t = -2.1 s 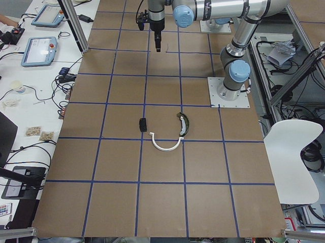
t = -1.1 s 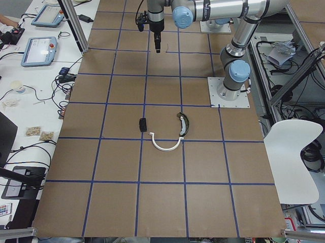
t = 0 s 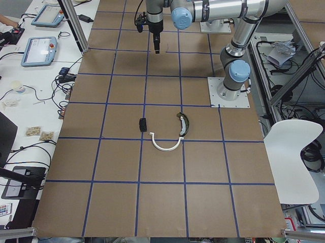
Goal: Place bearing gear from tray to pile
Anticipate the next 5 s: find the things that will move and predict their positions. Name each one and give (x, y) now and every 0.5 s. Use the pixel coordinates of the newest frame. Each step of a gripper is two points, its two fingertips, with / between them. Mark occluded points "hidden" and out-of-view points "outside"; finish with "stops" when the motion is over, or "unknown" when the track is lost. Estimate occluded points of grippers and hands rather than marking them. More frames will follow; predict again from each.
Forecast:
robot's right gripper: outside outside outside outside outside outside outside outside outside outside (159, 8)/(160, 6)

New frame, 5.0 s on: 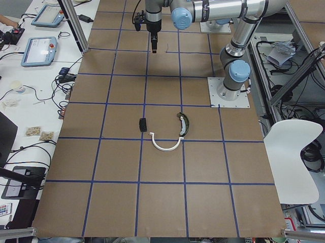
robot's left gripper: (155, 53)/(154, 43) (155, 53)/(154, 43) (155, 54)/(155, 44) (155, 57)/(155, 47) (151, 59)/(151, 48) (146, 55)/(149, 46) (147, 54)/(151, 46) (147, 55)/(151, 48) (147, 56)/(151, 49) (148, 56)/(150, 51) (148, 56)/(150, 52)
robot's right gripper: (160, 6)/(160, 5) (153, 29)/(153, 27) (151, 45)/(151, 43) (150, 47)/(150, 43) (148, 29)/(147, 22) (150, 4)/outside outside outside outside outside outside

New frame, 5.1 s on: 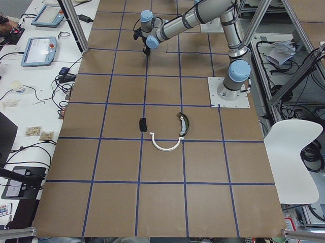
small black bearing gear: (148, 54) (144, 65) (141, 76) (137, 88) (144, 104) (152, 121) (155, 125) (157, 126) (158, 127) stops
robot's left gripper: (148, 56)/(149, 53) (146, 55)/(147, 52) (137, 65)/(138, 63) (137, 88)/(138, 85) (144, 112)/(145, 109) (153, 124)/(153, 121) (157, 125)/(157, 121) (157, 125)/(158, 122) (158, 126)/(159, 122) (156, 126)/(158, 113) (148, 111)/(150, 99)
robot's right gripper: outside outside outside outside outside outside outside outside outside (153, 14)/(153, 13) (147, 36)/(148, 34)

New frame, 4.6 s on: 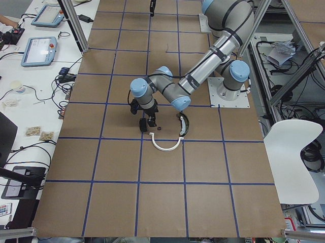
robot's left gripper: (156, 125)/(157, 112) (147, 110)/(149, 98) (143, 93)/(146, 83) (140, 73)/(143, 64) (141, 65)/(143, 57) (142, 57)/(143, 48) (143, 53)/(145, 44) (145, 50)/(147, 42) (146, 50)/(148, 42) (145, 49)/(147, 42) (146, 48)/(147, 45)
robot's right gripper: (152, 17)/(153, 15) (146, 37)/(147, 35) (145, 44)/(147, 42) (143, 38)/(146, 35) (148, 16)/(150, 10) outside outside stops

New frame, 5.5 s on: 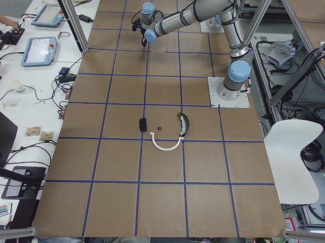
small black bearing gear: (145, 46) (136, 59) (137, 80) (144, 98) (153, 114) (160, 125) stops
robot's left gripper: (145, 47)/(145, 45) (136, 60)/(137, 58) (137, 81)/(138, 78) (146, 108)/(147, 105) (156, 122)/(157, 119) (160, 124)/(160, 121) (160, 125)/(161, 121) (160, 127)/(161, 121) (155, 127)/(157, 114) (144, 98)/(144, 86) (145, 63)/(146, 52)

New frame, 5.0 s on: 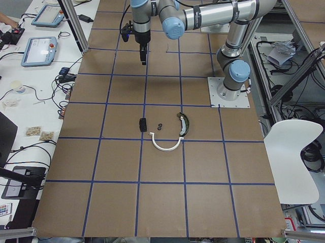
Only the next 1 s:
robot's left gripper: (145, 65)/(145, 54) (152, 50)/(152, 39) (154, 47)/(154, 36)

